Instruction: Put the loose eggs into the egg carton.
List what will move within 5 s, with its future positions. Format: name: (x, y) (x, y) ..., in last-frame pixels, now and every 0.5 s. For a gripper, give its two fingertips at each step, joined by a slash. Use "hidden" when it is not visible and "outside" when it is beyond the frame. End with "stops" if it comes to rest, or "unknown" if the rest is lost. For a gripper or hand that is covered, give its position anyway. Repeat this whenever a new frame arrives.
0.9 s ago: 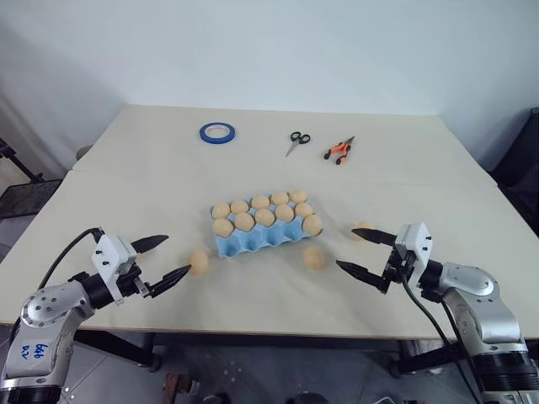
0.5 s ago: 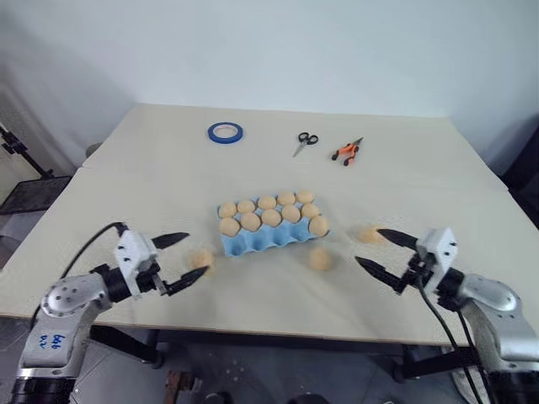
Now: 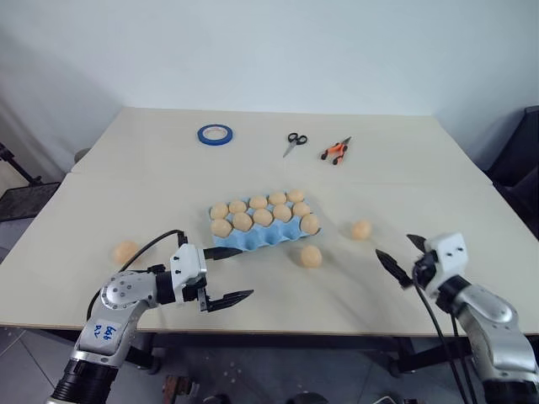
brown egg: (361, 230) (363, 230) (326, 215) (291, 213) (294, 226) (293, 230) stops
brown egg: (311, 257) (312, 257) (314, 258) (316, 258) (316, 258) (315, 258) (314, 258) (312, 256) (285, 229) (273, 231) (272, 235)
left gripper: (243, 251)/(254, 290) (237, 249)/(250, 287) (214, 243)/(232, 276) (196, 238)/(217, 269) (193, 241)/(213, 272) (196, 241)/(215, 272) (214, 250)/(230, 285) (219, 255)/(235, 291) (198, 249)/(219, 280) (193, 245)/(216, 276) (183, 248)/(207, 277)
right gripper: (406, 235)/(376, 249) (381, 228)/(358, 237) (333, 209)/(313, 219) (313, 210)/(296, 228) (358, 236)/(341, 261) (392, 255)/(372, 283) (342, 243)/(324, 271) (320, 245)/(302, 264) (291, 220)/(273, 239) (277, 212)/(259, 239) (324, 241)/(312, 276)

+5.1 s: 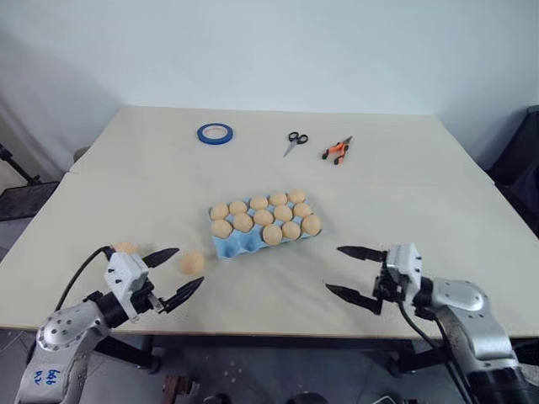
brown egg: (291, 230) (291, 230) (293, 230) (294, 231) (300, 231) (298, 231) (298, 231) (299, 231) (301, 232) (303, 232) (298, 233)
brown egg: (272, 235) (271, 235) (274, 235) (275, 235) (281, 235) (279, 234) (279, 234) (280, 235) (282, 236) (284, 236) (279, 237)
brown egg: (193, 263) (191, 262) (192, 259) (190, 259) (236, 235) (255, 237) (257, 239) stops
brown egg: (125, 253) (124, 254) (127, 253) (127, 252) (136, 248) (131, 250) (133, 249) (137, 249) (149, 244) (170, 234) (220, 230)
left gripper: (180, 249)/(205, 277) (170, 251)/(195, 272) (182, 248)/(204, 265) (184, 250)/(205, 261) (230, 227)/(249, 241) (245, 217)/(260, 241) (175, 235)/(200, 253) (104, 255)/(143, 262) (121, 239)/(154, 245) (168, 223)/(186, 231) (223, 214)/(238, 229)
right gripper: (336, 248)/(325, 284) (331, 253)/(322, 291) (320, 255)/(312, 294) (316, 255)/(307, 293) (320, 253)/(309, 290) (328, 253)/(314, 289) (318, 253)/(308, 291) (301, 252)/(296, 293) (298, 251)/(292, 292) (300, 249)/(291, 288) (303, 249)/(293, 287)

